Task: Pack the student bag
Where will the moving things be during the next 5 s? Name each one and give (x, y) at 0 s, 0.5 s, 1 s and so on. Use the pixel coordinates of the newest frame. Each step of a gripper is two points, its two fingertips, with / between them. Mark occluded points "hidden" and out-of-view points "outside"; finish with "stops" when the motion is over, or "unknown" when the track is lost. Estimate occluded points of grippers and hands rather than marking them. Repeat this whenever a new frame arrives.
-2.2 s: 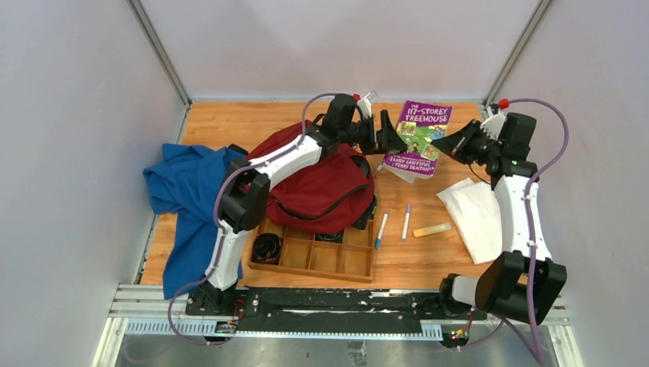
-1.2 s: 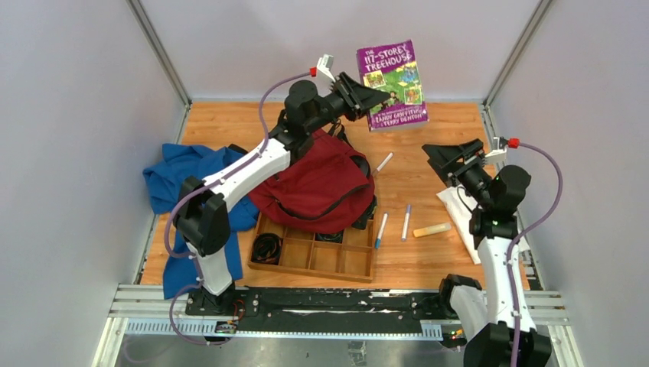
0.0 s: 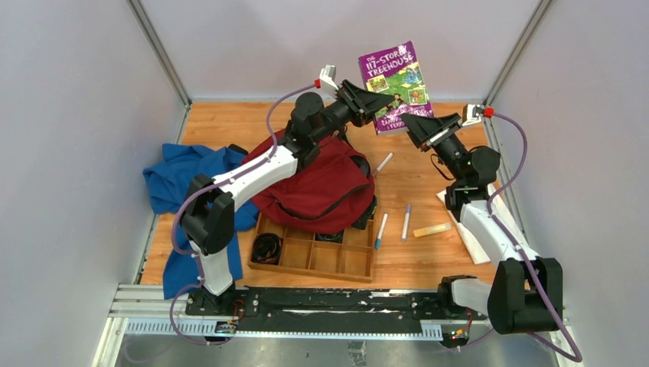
purple paperback book: (396, 88) (382, 89) (360, 121) (343, 146) (339, 151) (337, 151) (387, 153) (421, 160) (421, 161) (396, 175) (363, 194)
robot's left gripper: (393, 101)/(394, 98) (360, 111)/(364, 98) (320, 139)/(320, 131) (322, 139)/(320, 134) (321, 141)/(321, 139) (320, 141)/(320, 139) (313, 145)/(323, 141) (335, 186)/(356, 203) (338, 185)/(347, 193) (332, 161)/(332, 161) (314, 125)/(314, 125)
robot's right gripper: (402, 113)/(401, 116) (394, 110)/(393, 113) (383, 140)/(381, 141) (364, 162)/(362, 162) (363, 165)/(362, 165) (357, 160)/(356, 162) (410, 152)/(410, 154) (429, 169)/(431, 173) (430, 169)/(432, 172) (425, 169)/(426, 172) (381, 198)/(382, 200)

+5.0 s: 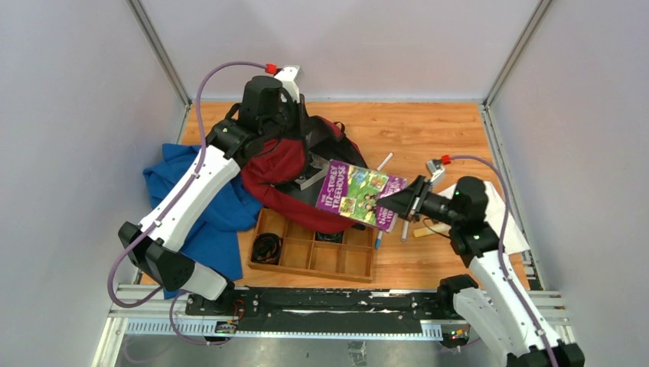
purple paperback book: (361, 196) (338, 177) (318, 170) (305, 167) (305, 165) (306, 164) hidden hidden hidden hidden hidden
robot's left gripper: (314, 125)/(314, 125) (320, 140)/(320, 140) (324, 142)/(324, 142) (323, 144)/(323, 144) (323, 147)/(323, 147) (326, 147)/(326, 147) (282, 157)/(299, 157) (247, 188)/(261, 183) (263, 188)/(276, 185) (259, 197)/(268, 193) (262, 196)/(270, 192)
robot's right gripper: (378, 200)/(379, 202) (351, 187)/(353, 190) (320, 172)/(323, 175) (303, 165)/(306, 169) (304, 169)/(320, 184) (338, 193)/(360, 199) (380, 194)/(408, 195) (363, 197)/(389, 193) (361, 198)/(387, 194) stops

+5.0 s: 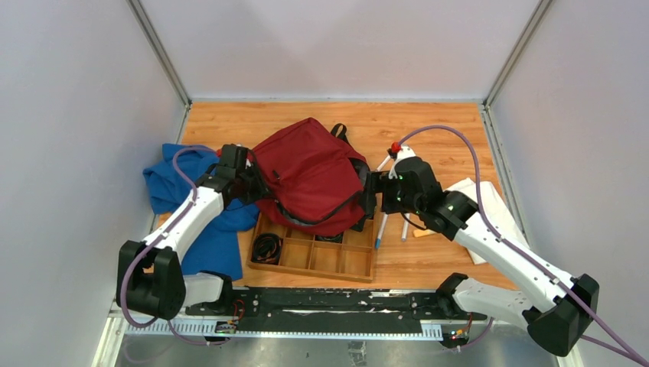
robot's left gripper: (262, 196)/(270, 192) (264, 198)/(271, 196) (265, 202)/(272, 201) (269, 202)/(269, 202) (272, 203)/(272, 203) (274, 217)/(274, 217) (275, 219)/(275, 219) (290, 227)/(290, 227) (272, 223)/(287, 219) (270, 216)/(285, 210) (270, 214)/(284, 208)
robot's right gripper: (359, 200)/(385, 197) (358, 202)/(383, 198) (355, 202)/(380, 199) (354, 203)/(378, 200) (356, 200)/(379, 197) (318, 207)/(339, 199) (290, 217)/(300, 214) (286, 225)/(298, 223) (290, 227)/(299, 226) (295, 229)/(309, 227) (294, 232)/(305, 230)

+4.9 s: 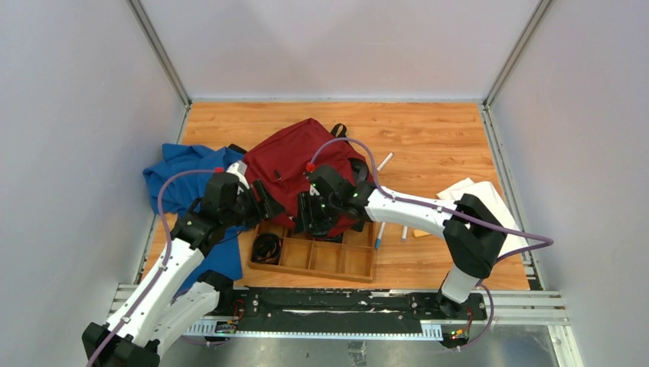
robot's left gripper: (270, 214)/(284, 208) (271, 216)/(284, 209) (264, 215)/(278, 208) (255, 208)/(269, 200) (256, 209)/(269, 201) (256, 209)/(269, 201) (254, 210)/(268, 202) (247, 211)/(262, 202) (245, 213)/(260, 205) (243, 213)/(258, 205) (255, 213)/(270, 203)
robot's right gripper: (295, 232)/(306, 231) (288, 229)/(298, 228) (280, 224)/(290, 223) (278, 218)/(290, 217) (286, 222)/(299, 222) (282, 227)/(295, 229) (271, 213)/(284, 215) (267, 206)/(280, 208) (269, 192)/(282, 193) (276, 196)/(288, 197) (278, 218)/(291, 219)

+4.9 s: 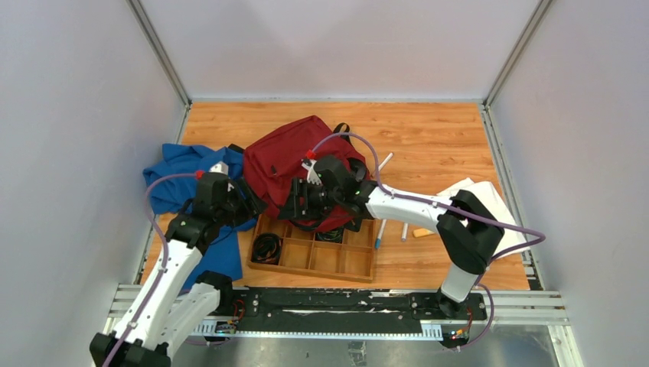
robot's left gripper: (251, 213)/(266, 204) (266, 201)/(277, 192) (267, 204)/(275, 198) (273, 201)/(273, 200) (272, 200)/(272, 199) (271, 199)/(271, 198) (264, 198)/(270, 192) stops
robot's right gripper: (278, 218)/(291, 219) (278, 222)/(291, 224) (275, 217)/(288, 219) (272, 214)/(285, 216) (265, 208)/(278, 210) (262, 208)/(274, 211) (261, 207)/(269, 209) (267, 207)/(269, 208) (269, 208)/(269, 208) stops

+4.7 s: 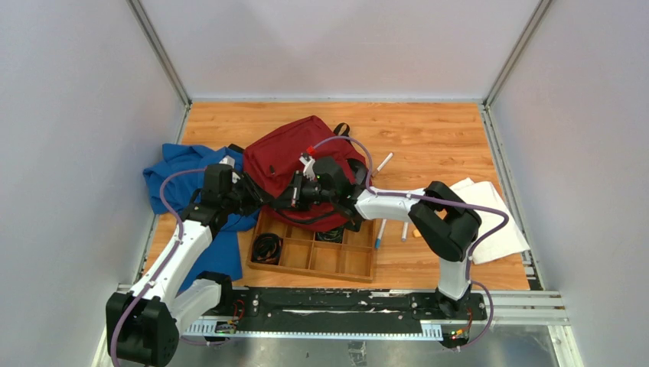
robot's left gripper: (265, 202)/(272, 197) (267, 201)/(273, 196) (273, 197)/(273, 197) (267, 194)/(267, 194) (260, 192)/(260, 192) (246, 182)/(264, 173) (294, 182)/(314, 200) (316, 195)/(332, 216) (320, 198)/(333, 213) (328, 203)/(328, 203) (305, 206)/(305, 206)
robot's right gripper: (271, 206)/(271, 206) (276, 208)/(276, 208) (283, 211)/(283, 211) (304, 213)/(304, 213) (346, 201)/(346, 201) (353, 200)/(353, 200) (350, 199)/(350, 199) (350, 199)/(350, 199) (350, 199)/(350, 199) (354, 195)/(354, 195) (372, 182)/(372, 182)

